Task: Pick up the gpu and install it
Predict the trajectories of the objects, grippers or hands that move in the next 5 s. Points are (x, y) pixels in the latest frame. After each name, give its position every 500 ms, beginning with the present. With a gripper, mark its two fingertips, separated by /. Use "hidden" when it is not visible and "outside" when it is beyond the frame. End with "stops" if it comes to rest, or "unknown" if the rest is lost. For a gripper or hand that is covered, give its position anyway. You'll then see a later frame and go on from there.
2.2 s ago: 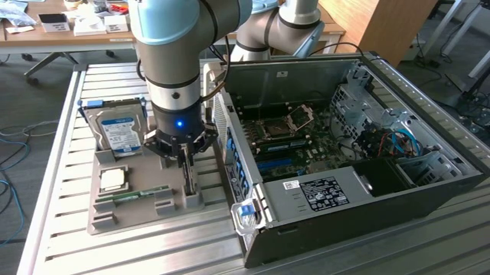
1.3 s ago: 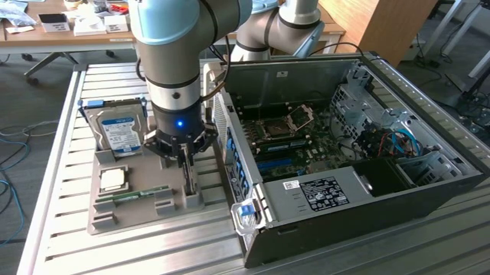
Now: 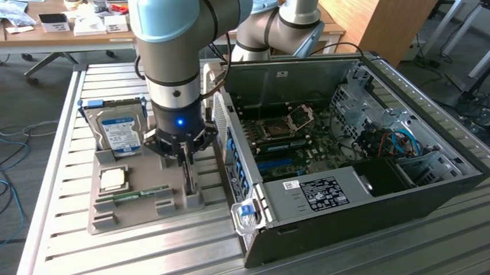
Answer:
graphics card: (187, 161) (186, 157) (186, 153) (185, 149) (185, 145) (183, 138) (182, 130) (182, 124) (181, 118) (181, 112) (180, 106)
gripper: (190, 161)/(182, 163) (190, 158)/(182, 159) (190, 153)/(181, 155) (189, 148)/(180, 150) (188, 142)/(179, 144) (188, 135)/(178, 136) (187, 127)/(177, 128) (186, 119)/(176, 121) (186, 114)/(175, 115) (185, 107)/(175, 108) (184, 101)/(174, 102)

